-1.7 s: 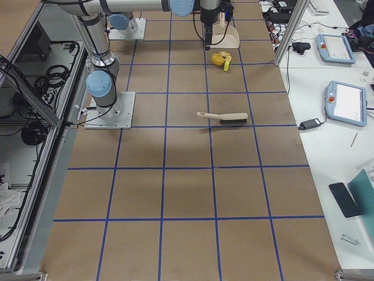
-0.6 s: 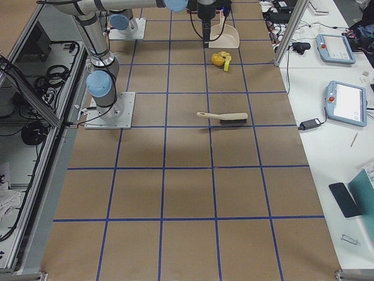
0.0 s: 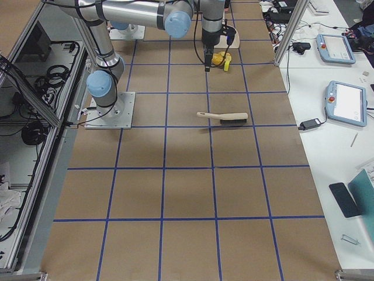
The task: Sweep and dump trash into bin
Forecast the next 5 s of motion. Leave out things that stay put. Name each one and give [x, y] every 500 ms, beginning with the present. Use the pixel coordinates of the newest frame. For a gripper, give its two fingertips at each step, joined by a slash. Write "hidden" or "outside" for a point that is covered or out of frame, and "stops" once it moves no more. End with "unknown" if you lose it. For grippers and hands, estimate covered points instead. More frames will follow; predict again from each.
beige hand brush with black bristles: [227, 118] [227, 118] [227, 118] [227, 118] [227, 118] [227, 118] [227, 118] [227, 118] [228, 115] [229, 111] [230, 107]
robot's left gripper: outside outside outside/[209, 1] [227, 4]/[215, 6] [226, 11]/[214, 11] [226, 13]/[214, 13] [226, 16]/[215, 16] [224, 18]/[217, 18] stops
robot's right gripper: [209, 59]/[207, 70] [207, 80]/[207, 93] [209, 95]/[209, 108] [209, 103]/[210, 116] [209, 108]/[210, 120] [206, 110]/[207, 122] [204, 111]/[206, 122] [205, 112]/[206, 122] [205, 114]/[206, 120] [207, 114]/[207, 118] [209, 106]/[209, 110]

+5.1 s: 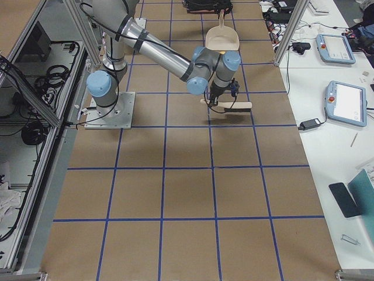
beige hand brush with black bristles: [231, 106] [228, 89] [224, 76] [219, 71] [216, 66] [217, 61] [218, 55] [218, 50] [219, 45] [218, 40] [218, 34]
yellow-orange potato-like lump: hidden hidden [217, 59] [217, 59] [217, 57] [218, 53] [218, 49] [218, 44] [219, 39] stops
small golden croissant: hidden hidden [226, 56] [226, 56] [226, 54] [226, 50] [226, 45] [227, 41] [227, 38] stops
yellow sponge piece: hidden hidden [226, 65] [227, 64] [227, 61] [228, 56] [228, 51] [229, 46] [230, 42] stops
robot's right gripper: [209, 102]/[209, 106] [209, 84]/[209, 87] [203, 70]/[203, 74] [199, 65]/[198, 68] [196, 61]/[196, 64] [197, 56]/[197, 59] [199, 50]/[198, 53] [200, 43]/[199, 46] [201, 37]/[200, 40] [199, 32]/[198, 35] [200, 26]/[199, 29]

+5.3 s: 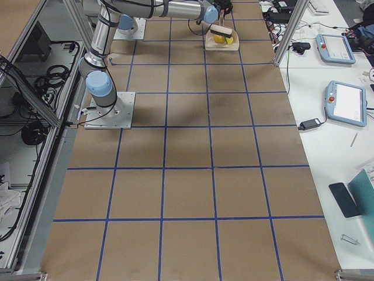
beige hand brush with black bristles: [218, 30] [218, 26] [220, 28] [226, 41] [230, 64] [232, 95] [232, 106] [232, 114] [231, 116] stops
beige dustpan: [222, 37] [222, 37] [223, 37] [224, 35] [225, 24] [226, 6] hidden hidden hidden hidden hidden
yellow-orange potato-like lump: [219, 38] [219, 38] [220, 37] [221, 34] [221, 23] [221, 6] hidden hidden hidden hidden hidden
small golden croissant: [228, 38] [228, 38] [229, 37] [230, 36] [231, 25] [231, 8] hidden hidden hidden hidden hidden
yellow sponge piece: [230, 40] [226, 43] [224, 44] [226, 41] [227, 30] [227, 12] hidden hidden hidden hidden hidden
robot's left gripper: [224, 19]/[219, 19] [224, 20]/[219, 19] [224, 19]/[220, 19] [225, 17]/[221, 17] [225, 7]/[221, 7] outside outside outside outside outside outside
robot's right gripper: [200, 21]/[199, 24] [199, 12]/[197, 15] [203, 19]/[202, 22] [208, 38]/[207, 41] [211, 68]/[210, 71] [209, 90]/[209, 93] [208, 106]/[208, 110] [210, 111]/[210, 115] [210, 114]/[210, 117] stops

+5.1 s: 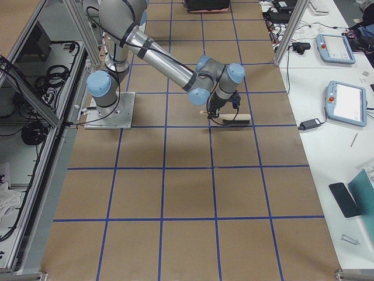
beige dustpan: hidden hidden hidden hidden hidden hidden [223, 15] [225, 25] [224, 31] [223, 34] [222, 34]
robot's left gripper: outside outside outside outside outside outside outside [227, 9]/[222, 8] [225, 14]/[221, 14] [224, 15]/[219, 15] [228, 7]/[220, 7]
robot's right gripper: [208, 115]/[209, 118] [208, 113]/[209, 122] [210, 109]/[211, 122] [214, 96]/[215, 109] [212, 69]/[213, 81] [201, 52]/[203, 63] [199, 47]/[200, 59] stops

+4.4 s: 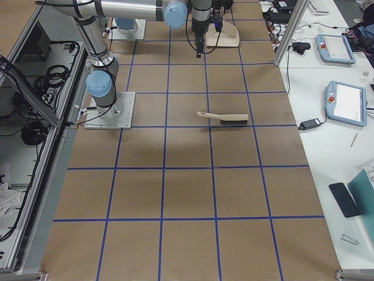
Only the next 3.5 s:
robot's left gripper: [224, 15]/[219, 15] [228, 8]/[220, 8] outside outside outside outside outside outside

